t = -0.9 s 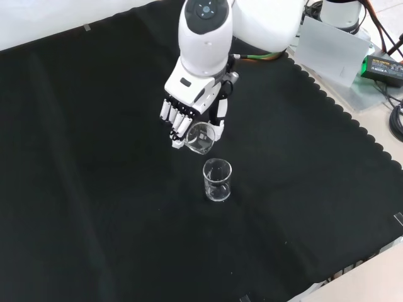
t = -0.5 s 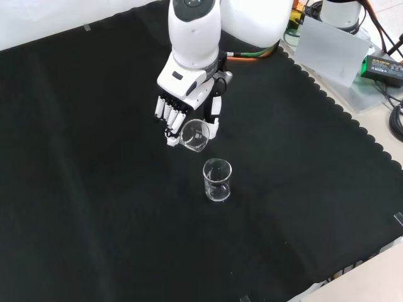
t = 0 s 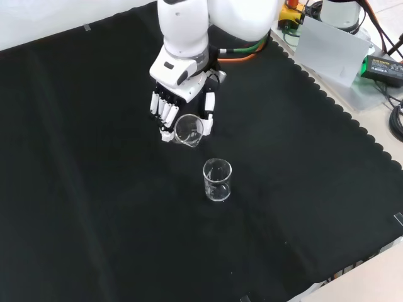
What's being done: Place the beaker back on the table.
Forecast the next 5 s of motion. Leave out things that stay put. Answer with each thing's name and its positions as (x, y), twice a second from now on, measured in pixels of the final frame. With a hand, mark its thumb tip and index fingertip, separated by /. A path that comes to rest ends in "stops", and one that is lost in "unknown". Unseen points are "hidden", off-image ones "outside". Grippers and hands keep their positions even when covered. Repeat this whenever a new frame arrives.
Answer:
clear glass beaker: (188, 131) (179, 129) (176, 135) (174, 139) (174, 145) (172, 148) (172, 149) (172, 149) (173, 150) (174, 151) (171, 153)
white five-fingered robot hand: (205, 133)/(167, 139) (197, 131)/(159, 137) (194, 137)/(157, 142) (192, 140)/(157, 146) (192, 144)/(157, 150) (190, 148)/(155, 154) (189, 148)/(155, 155) (189, 148)/(155, 154) (190, 150)/(156, 156) (191, 151)/(157, 157) (186, 147)/(154, 152)

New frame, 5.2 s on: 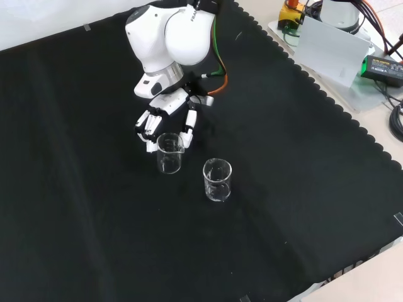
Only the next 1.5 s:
white five-fingered robot hand: (184, 145)/(152, 150) (182, 141)/(150, 144) (184, 131)/(150, 133) (188, 120)/(154, 120)

